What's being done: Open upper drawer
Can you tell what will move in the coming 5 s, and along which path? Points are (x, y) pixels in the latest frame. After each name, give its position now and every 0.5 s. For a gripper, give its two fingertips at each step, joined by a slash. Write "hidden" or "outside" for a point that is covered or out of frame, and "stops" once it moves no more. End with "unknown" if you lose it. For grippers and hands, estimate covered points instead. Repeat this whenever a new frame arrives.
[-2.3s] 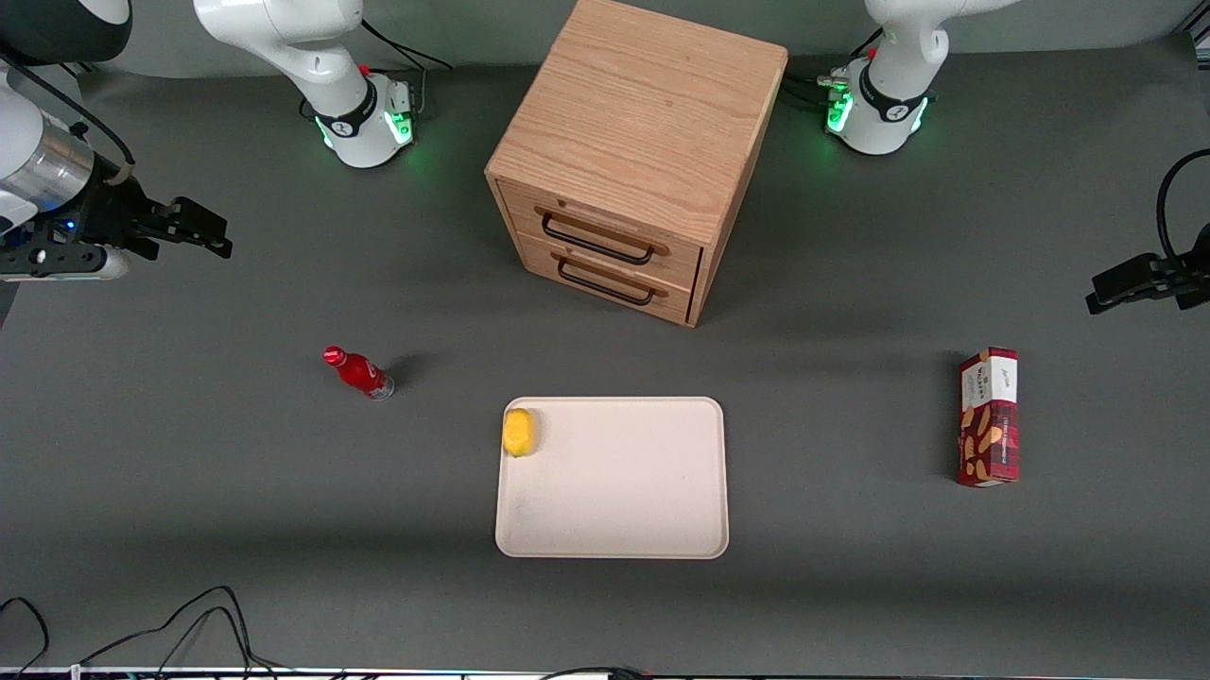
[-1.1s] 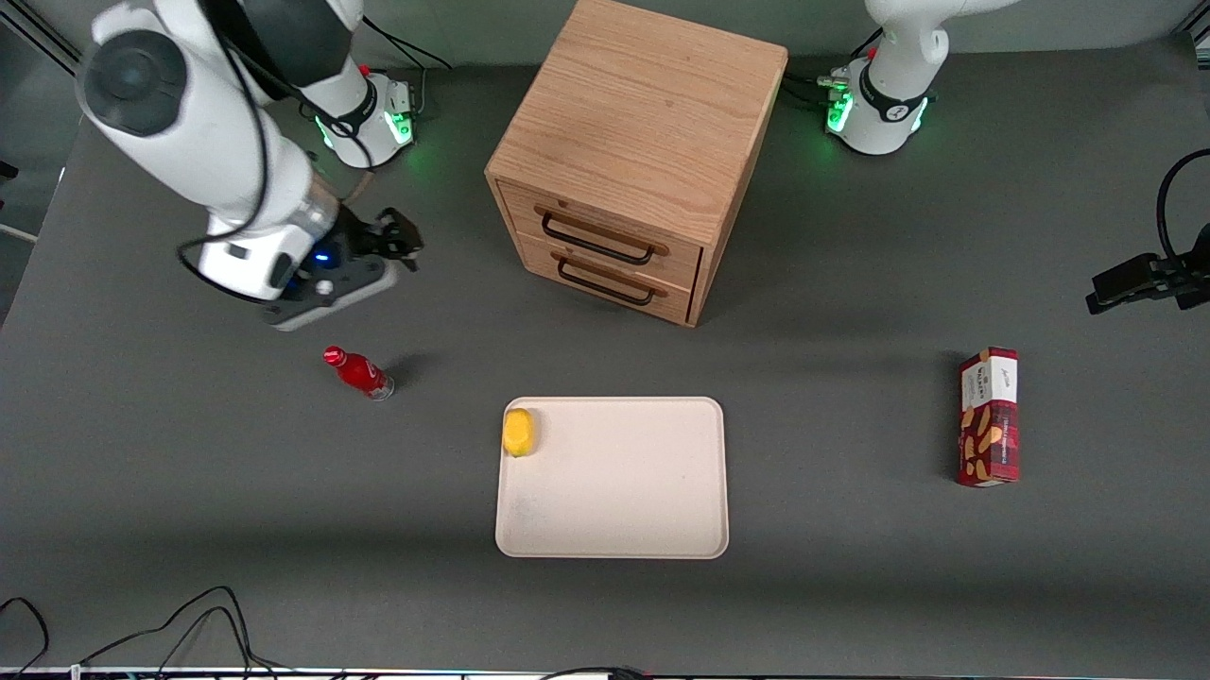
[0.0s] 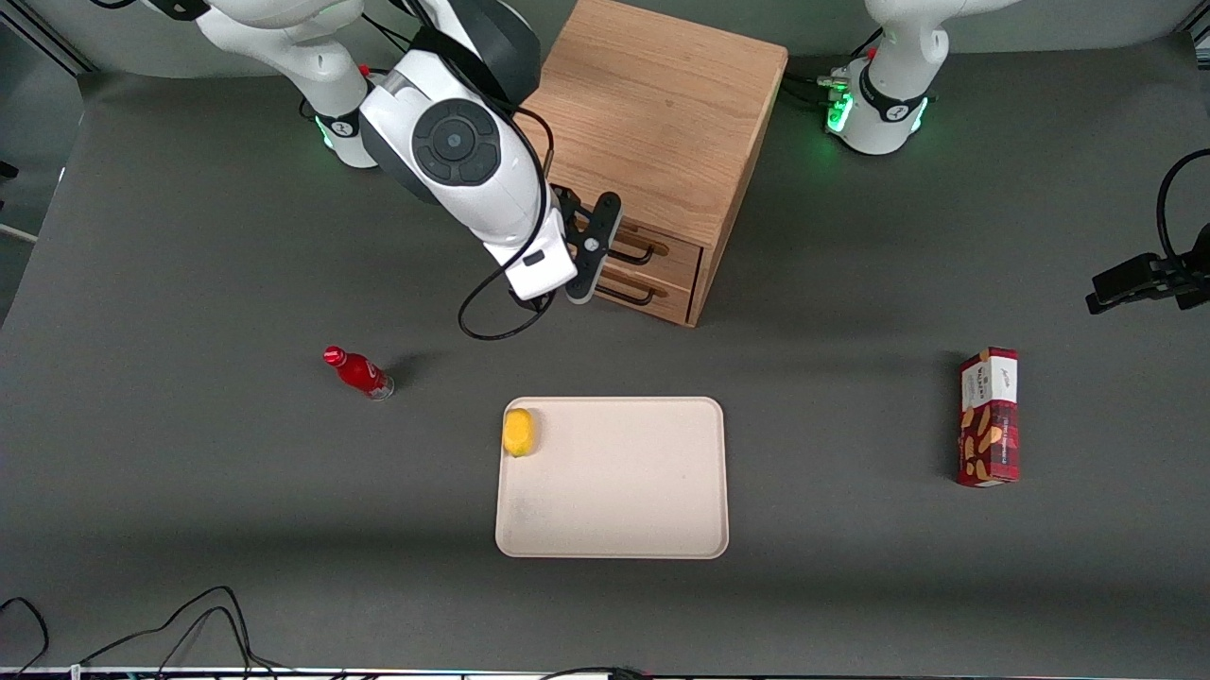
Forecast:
wooden upper drawer with black handle: (626, 174) (626, 174) (626, 174) (626, 174) (626, 174) (626, 174) (626, 174) (621, 185) (617, 196) (612, 206) (607, 219)
gripper: (548, 292)/(571, 233) (562, 300)/(583, 242) (573, 298)/(592, 240) (574, 300)/(592, 243) (576, 300)/(594, 243) (582, 302)/(599, 246) (582, 304)/(600, 249) (577, 314)/(596, 259) (567, 338)/(587, 284) (561, 352)/(582, 297) (556, 364)/(577, 309)

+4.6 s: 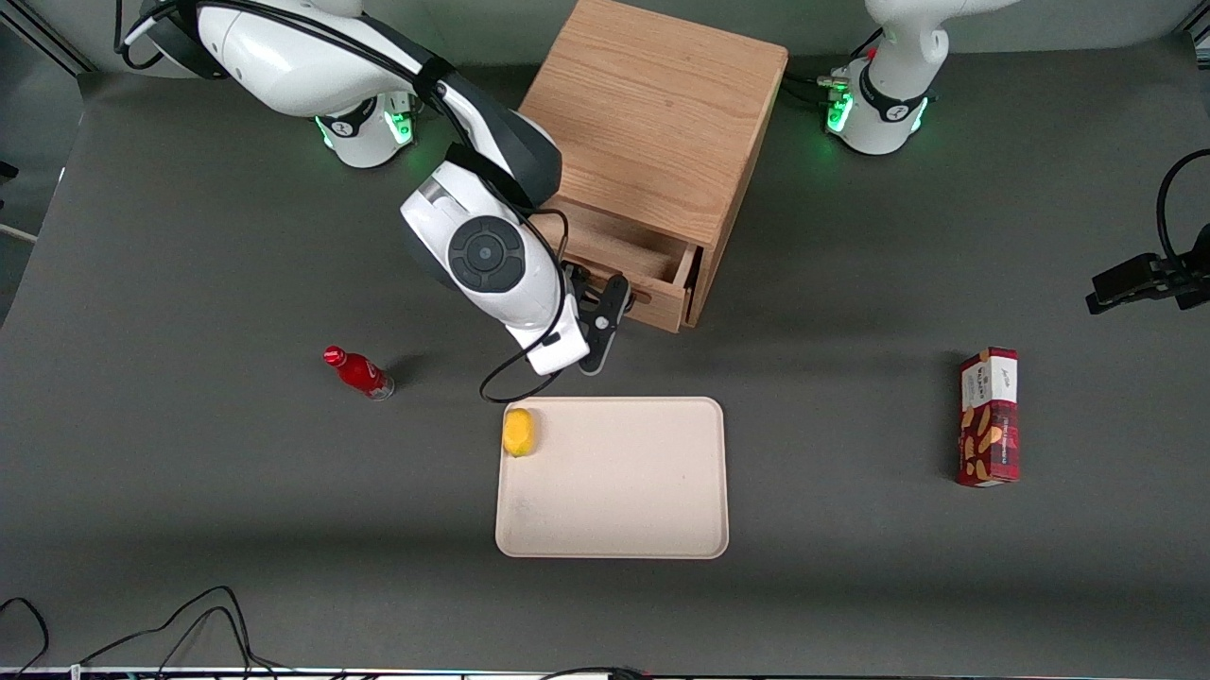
wooden upper drawer with black handle: (611, 210) (605, 222) (600, 234) (594, 244) (590, 251) (588, 257) (585, 263) (580, 271) (576, 280) (574, 286) (572, 291)
gripper: (560, 355)/(581, 300) (555, 367)/(576, 312) (544, 387)/(567, 331) (538, 400)/(562, 344) (532, 412)/(556, 356) (530, 417)/(554, 361) (526, 423)/(550, 367) (519, 429)/(544, 373) (509, 437)/(535, 381) (503, 442)/(530, 386) (496, 450)/(524, 393)

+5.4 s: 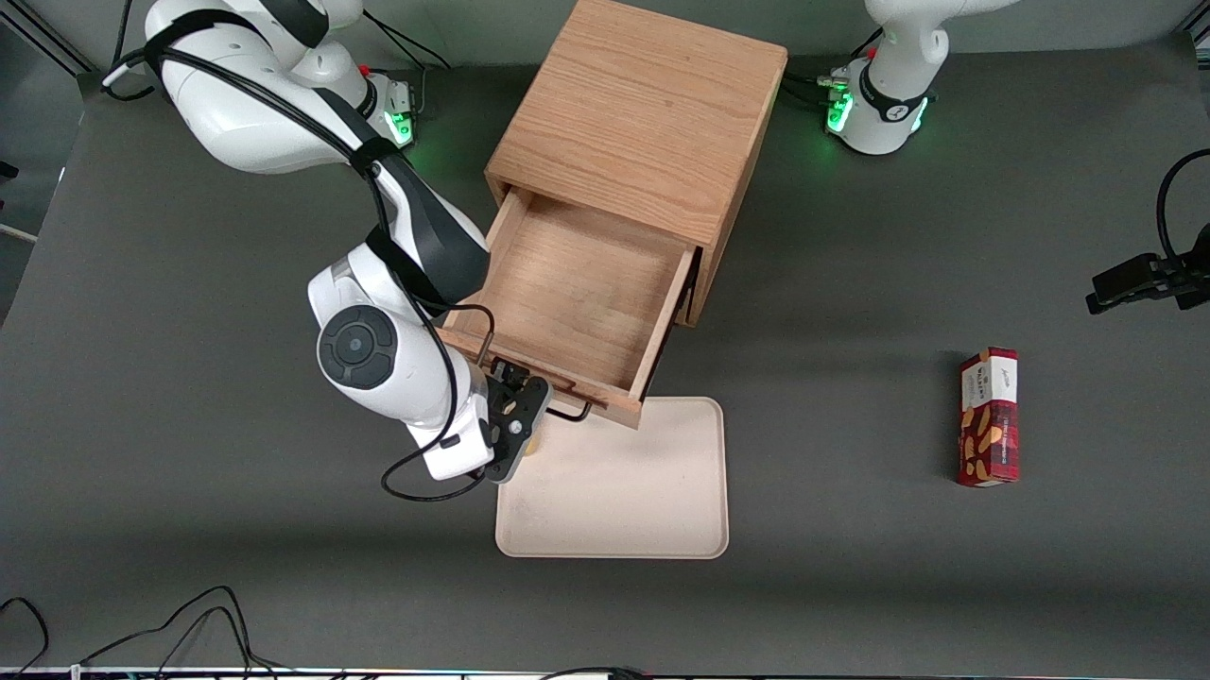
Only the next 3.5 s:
gripper: (494, 457)/(523, 400) (483, 480)/(517, 423) (482, 480)/(516, 424) (464, 480)/(500, 423) (393, 430)/(437, 368) (258, 360)/(311, 306) (189, 294)/(258, 280) (196, 266)/(262, 274)

